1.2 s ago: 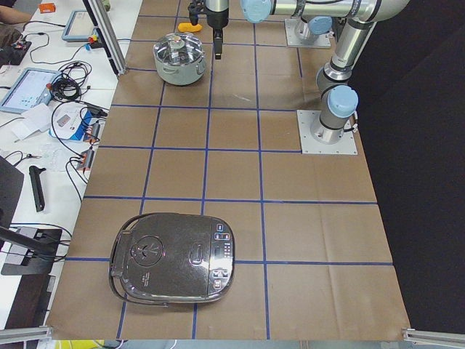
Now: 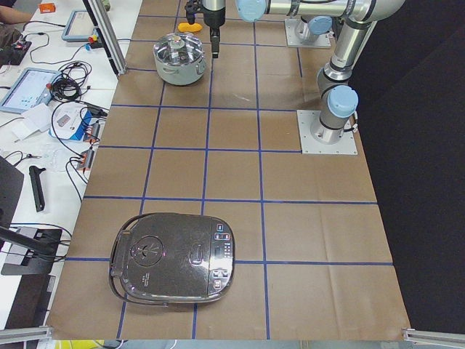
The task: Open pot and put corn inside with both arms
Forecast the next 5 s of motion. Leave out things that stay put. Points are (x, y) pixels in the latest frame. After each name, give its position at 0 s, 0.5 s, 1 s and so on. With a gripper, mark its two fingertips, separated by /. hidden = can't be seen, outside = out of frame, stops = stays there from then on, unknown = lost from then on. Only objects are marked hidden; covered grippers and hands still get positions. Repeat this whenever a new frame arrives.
glass pot lid: (178, 48) (178, 48) (178, 48) (178, 48) (178, 48) (178, 48) (176, 47) (172, 43) (169, 46) (168, 86) (173, 108)
yellow corn cob: (190, 28) (190, 28) (190, 28) (190, 28) (190, 28) (190, 28) (190, 27) (190, 27) (188, 24) (180, 13) (178, 28)
left gripper: (215, 58)/(215, 52) (204, 49)/(204, 43) (193, 40)/(193, 34) (182, 33)/(183, 26) (180, 39)/(181, 33) (178, 45)/(178, 39) (175, 46)/(176, 41) (171, 41)/(172, 36) (168, 42)/(169, 39) (166, 84)/(167, 80) (171, 106)/(171, 102)
right gripper: outside outside outside outside outside outside outside outside (186, 27)/(186, 23) (178, 17)/(178, 13) (175, 31)/(176, 27)

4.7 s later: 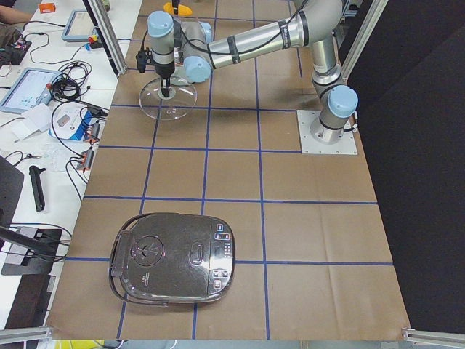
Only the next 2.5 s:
glass pot lid: (168, 98) (175, 113) (180, 124) stops
yellow corn cob: (178, 9) (178, 36) (179, 56) stops
left gripper: (166, 97)/(166, 92) (173, 110)/(173, 106) (180, 117)/(180, 112) (187, 104)/(187, 98) (193, 91)/(194, 84) (211, 73)/(211, 67)
right gripper: (175, 14)/(176, 9) (176, 39)/(176, 35) (176, 58)/(177, 54) outside outside outside

